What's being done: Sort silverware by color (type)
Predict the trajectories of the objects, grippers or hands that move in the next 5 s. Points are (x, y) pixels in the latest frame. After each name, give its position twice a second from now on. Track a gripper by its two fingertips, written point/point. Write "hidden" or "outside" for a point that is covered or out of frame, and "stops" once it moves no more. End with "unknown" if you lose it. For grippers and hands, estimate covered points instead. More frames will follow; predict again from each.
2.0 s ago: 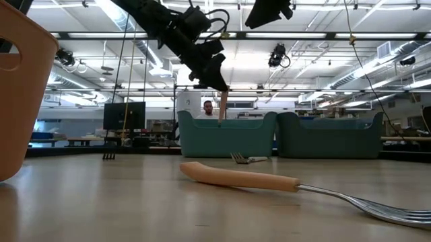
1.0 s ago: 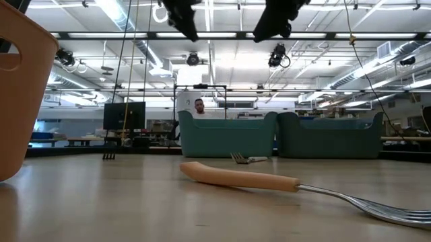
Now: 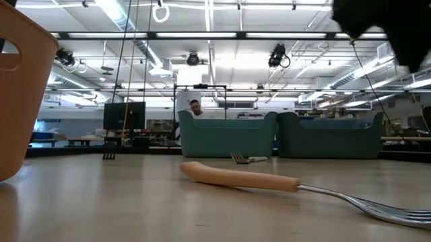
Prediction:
robot's right gripper: (404, 65)/(415, 72) outside outside outside outside outside outside outside outside outside outside

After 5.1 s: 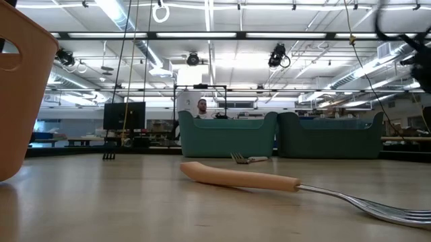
black-handled fork: hidden hidden hidden (282, 30) (282, 32) (282, 35) (268, 32) (251, 28) (240, 26) hidden hidden
robot's left gripper: outside (224, 3)/outside (264, 11)/(270, 1) (280, 34)/(287, 24) (267, 38)/(273, 31) (276, 36)/(282, 27) (280, 49)/(285, 45) (274, 49)/(275, 49) (192, 24)/(192, 24) outside outside
robot's right gripper: outside (317, 56)/(317, 56) (287, 25)/(287, 25) (283, 26)/(283, 26) (284, 31)/(284, 31) (283, 33)/(284, 33) (283, 33)/(283, 33) (279, 25)/(281, 30) (277, 11)/(278, 22) (275, 24)/(276, 33) (273, 32)/(275, 40)

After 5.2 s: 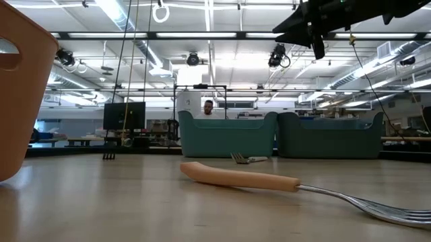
robot's left gripper: outside outside outside (173, 20)/(177, 15) (173, 27)/(175, 23) stops
robot's right gripper: (273, 32)/(275, 40) (274, 39)/(277, 47) (272, 66)/(274, 72) (265, 109)/(263, 111) (255, 138)/(250, 136) (253, 159)/(247, 155) (258, 169)/(253, 166) (254, 158)/(254, 158) (245, 148)/(243, 148) (247, 151)/(244, 150) (251, 169)/(249, 167)

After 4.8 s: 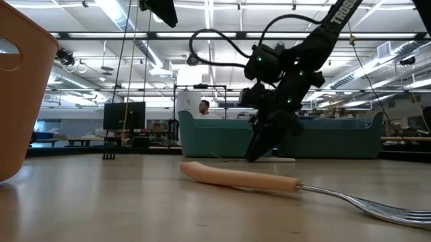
white-handled fork: (255, 159) (260, 159) (265, 159) (272, 159) (279, 159) (295, 155) (318, 149) (329, 145) (323, 120) (320, 122) hidden
robot's left gripper: (174, 27)/(176, 23) (174, 27)/(176, 23) (174, 26)/(176, 23) (175, 26)/(176, 23) (175, 26)/(176, 23) (175, 26)/(176, 23) (175, 26)/(176, 23) (175, 26)/(176, 23) (175, 26)/(176, 24) (179, 29)/(180, 27) (164, 44)/(165, 43)
robot's right gripper: (249, 159)/(247, 157) (258, 169)/(257, 168) (254, 148)/(254, 148) (242, 140)/(242, 140) (258, 154)/(258, 155) (314, 164)/(314, 165) (312, 144)/(312, 145) (312, 145)/(312, 145) (308, 112)/(308, 112) (309, 117)/(310, 117) (317, 111)/(319, 109)

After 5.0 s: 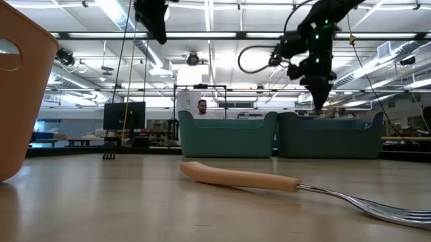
black-handled fork: (109, 157) (109, 157) (109, 157) (106, 157) (104, 157) (109, 151) (100, 105) (59, 11) hidden hidden hidden
robot's left gripper: (164, 44)/(165, 43) (135, 97)/(140, 98) (110, 136)/(118, 137) (108, 146)/(116, 146) (99, 159)/(108, 160) (106, 160)/(106, 160) (117, 113)/(117, 113) (41, 9)/(40, 9) outside outside outside
robot's right gripper: (317, 111)/(319, 109) (311, 86)/(315, 86) (308, 83)/(312, 84) (306, 82)/(309, 83) (306, 81)/(308, 82) (306, 81)/(308, 82) (303, 81)/(305, 82) (301, 79)/(304, 81) (298, 75)/(301, 77) (298, 55)/(302, 61) (254, 31)/(259, 45)

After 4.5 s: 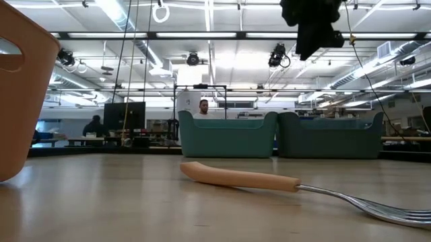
peach-handled fork: (306, 190) (306, 190) (306, 190) (306, 190) (305, 190) (302, 191) (299, 191) (357, 184) (353, 182) (348, 179) (354, 180)
robot's left gripper: outside outside (108, 40)/(106, 35) (97, 49)/(93, 45) (98, 48)/(94, 45) (101, 47)/(97, 43) (102, 47)/(97, 43) (102, 47)/(97, 43) (103, 46)/(98, 42) (104, 46)/(99, 42) (107, 44)/(102, 40)
robot's right gripper: (298, 55)/(302, 61) (254, 31)/(259, 45) (313, 52)/(314, 77) (271, 80)/(281, 98) (283, 135)/(295, 152) (303, 178)/(314, 186) (299, 188)/(311, 194) (364, 203)/(375, 201) (335, 175)/(348, 175) (341, 175)/(358, 176) (351, 165)/(371, 168)

